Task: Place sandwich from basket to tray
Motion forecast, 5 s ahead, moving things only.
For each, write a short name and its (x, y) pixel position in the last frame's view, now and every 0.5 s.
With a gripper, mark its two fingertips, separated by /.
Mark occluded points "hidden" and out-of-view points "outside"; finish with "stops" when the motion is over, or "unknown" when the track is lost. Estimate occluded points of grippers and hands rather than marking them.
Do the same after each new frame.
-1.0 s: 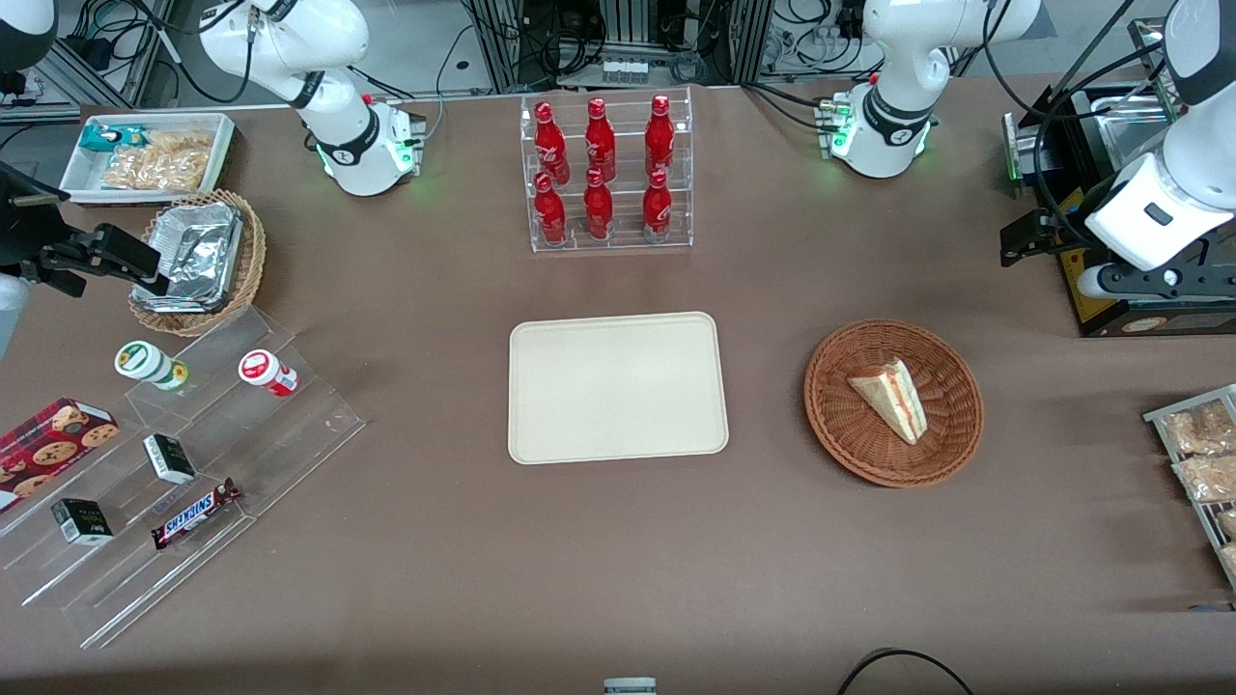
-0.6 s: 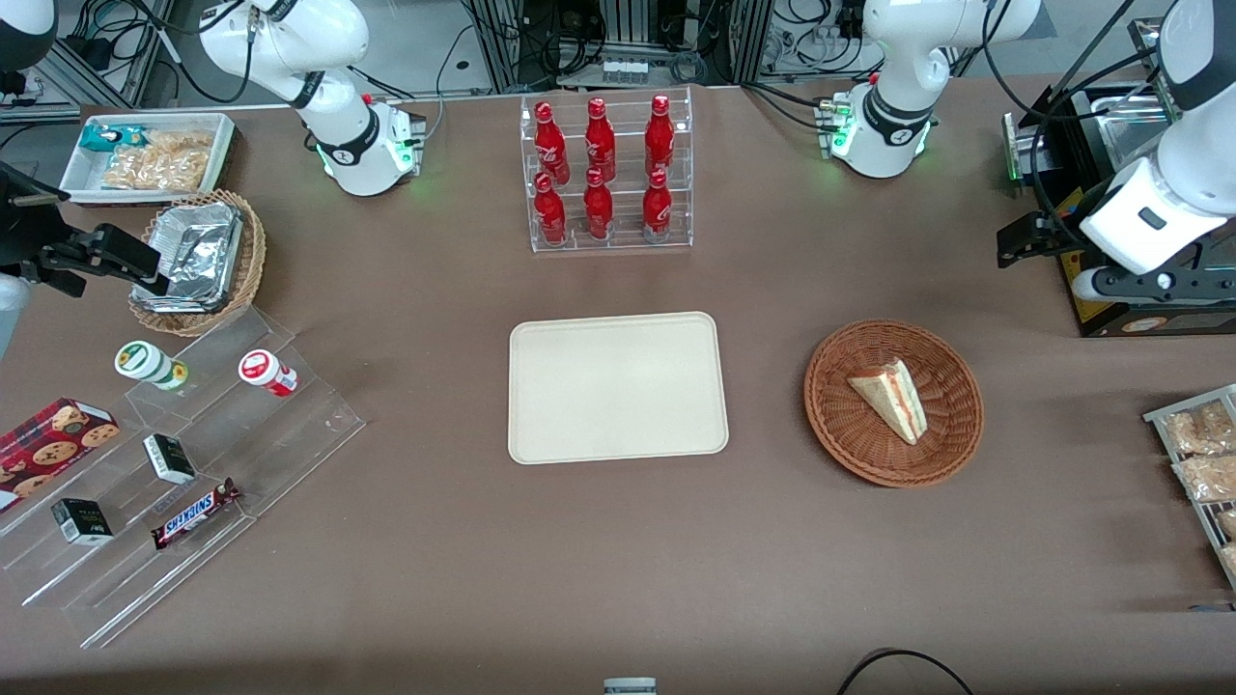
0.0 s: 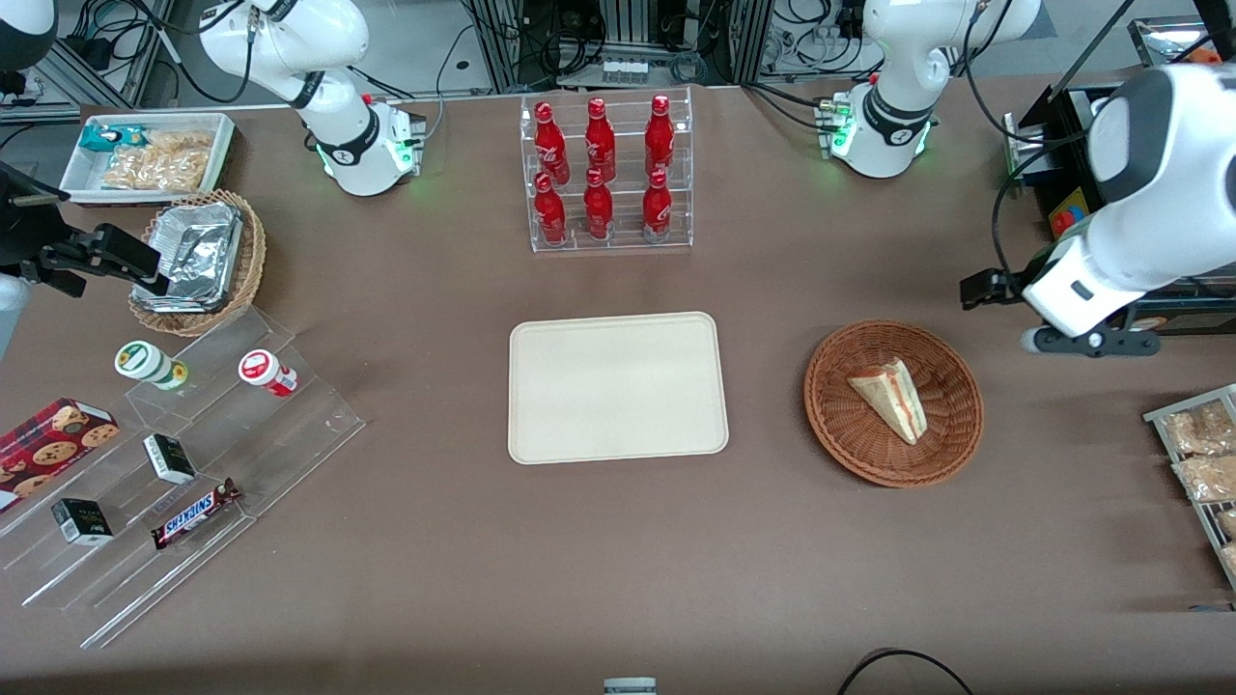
triangular sandwich: (890, 398) (890, 398) (890, 398) (890, 398) (890, 398) (892, 395) (893, 384) (825, 384) (752, 381) (678, 378) (633, 379)
gripper: (967, 304)/(1034, 306) (931, 334)/(990, 333) (901, 358)/(951, 335) (890, 387)/(923, 350) (880, 400)/(909, 362) (880, 395)/(897, 372) (889, 372)/(902, 363) (822, 360)/(836, 358) (730, 357)/(739, 356) (665, 354)/(673, 352) (630, 354)/(639, 353)

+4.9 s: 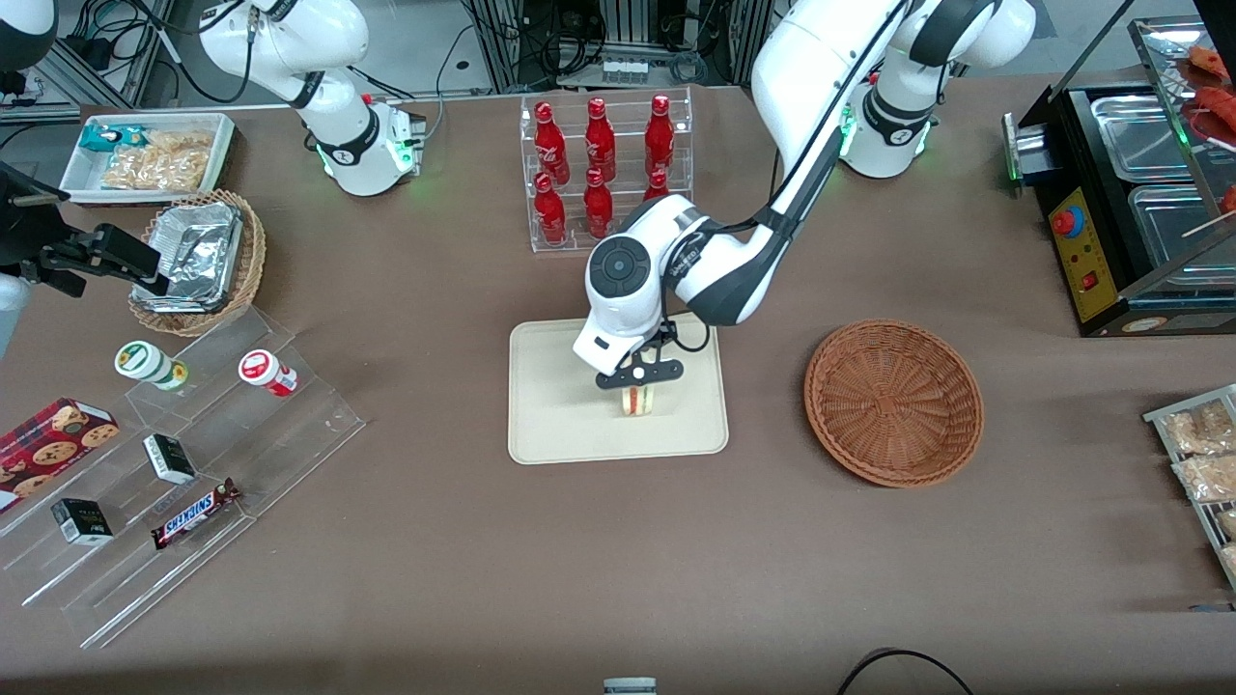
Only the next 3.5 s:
gripper: (633, 352)/(641, 351) (615, 359)/(623, 357) (603, 365)/(628, 359) (588, 355)/(641, 344) (679, 364)/(734, 340) (753, 368)/(811, 346) (854, 338)/(919, 325) (931, 281)/(1002, 278)

